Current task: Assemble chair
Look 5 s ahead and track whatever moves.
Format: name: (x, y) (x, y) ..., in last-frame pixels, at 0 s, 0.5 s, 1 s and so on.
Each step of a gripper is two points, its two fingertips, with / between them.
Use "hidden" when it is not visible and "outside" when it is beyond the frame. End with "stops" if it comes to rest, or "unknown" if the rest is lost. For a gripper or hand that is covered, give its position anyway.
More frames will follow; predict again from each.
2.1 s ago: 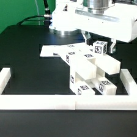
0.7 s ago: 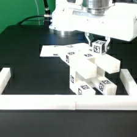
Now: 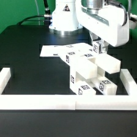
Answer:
white chair assembly: (88, 67) (89, 67) (90, 66) (91, 66) (93, 66) stops
white cube nut with tags: (99, 47) (100, 47) (102, 47) (104, 48) (105, 48) (106, 49) (106, 49) (106, 49) (106, 49) (106, 48) (105, 48)
gripper: (97, 46)/(102, 50) (99, 46)/(102, 50) (102, 46)/(102, 50) (107, 46)/(104, 50) (107, 45)/(105, 51) (105, 43)/(108, 53) (101, 43)/(115, 51) (97, 44)/(118, 50) (95, 45)/(118, 49) (96, 46)/(116, 48) (102, 46)/(111, 48)

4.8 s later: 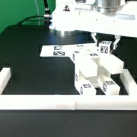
white chair assembly: (93, 66) (93, 66) (94, 66) (95, 65) (97, 65) stops
white cube nut with tags: (105, 48) (105, 48) (106, 47) (107, 47) (110, 47) (111, 48) (111, 48) (111, 48) (111, 48) (110, 48) (109, 48)
gripper: (101, 46)/(111, 48) (102, 46)/(111, 49) (104, 45)/(110, 49) (107, 45)/(110, 49) (111, 45)/(111, 49) (110, 42)/(114, 52) (103, 42)/(118, 51) (100, 45)/(123, 49) (98, 47)/(122, 48) (101, 47)/(118, 48) (104, 47)/(114, 48)

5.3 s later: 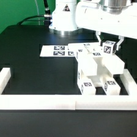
white chair assembly: (96, 65) (96, 65) (97, 64) (96, 64) (96, 64) (96, 64) (96, 64) (96, 64) (96, 64) (96, 63) (98, 62)
gripper: (105, 46)/(114, 49) (106, 46)/(114, 49) (108, 45)/(114, 49) (108, 44)/(115, 51) (101, 44)/(118, 52) (99, 47)/(121, 51) (100, 48)/(124, 50) (101, 50)/(120, 49) (105, 50)/(114, 50) (105, 49)/(115, 50) (105, 49)/(115, 51)

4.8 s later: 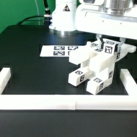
white chair assembly: (97, 63) (100, 62) (102, 61) stops
gripper: (105, 49)/(115, 51) (106, 48)/(115, 51) (104, 47)/(117, 52) (100, 43)/(122, 48) (99, 41)/(121, 45) (96, 38)/(119, 39) (96, 38)/(118, 38) (96, 35)/(116, 34) (95, 33)/(115, 32) (88, 30)/(107, 29) (87, 34)/(105, 33)

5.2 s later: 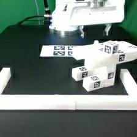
white cube nut with tags: hidden hidden hidden hidden hidden hidden (93, 45) (97, 38) (100, 32) (100, 29) (99, 28)
gripper: (85, 39)/(102, 38) (82, 49)/(99, 48) (83, 51)/(99, 51) (82, 54)/(97, 54) (88, 55)/(94, 55) (86, 55)/(93, 55) (89, 45)/(97, 45) (100, 35)/(108, 34) (97, 34)/(105, 33) (95, 29)/(104, 28) (93, 32)/(102, 31)

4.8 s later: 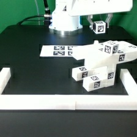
white cube nut with tags: (100, 27) (98, 30) (96, 34) (95, 37) (95, 38) (96, 39) (96, 39) (96, 39) (96, 39) (96, 39) (97, 39)
gripper: (95, 30)/(103, 29) (93, 33)/(101, 32) (90, 37)/(98, 36) (91, 38)/(100, 37) (91, 40)/(100, 39) (91, 40)/(100, 40) (91, 40)/(100, 40) (91, 40)/(100, 40) (91, 40)/(100, 40) (92, 40)/(101, 40) (94, 39)/(102, 41)

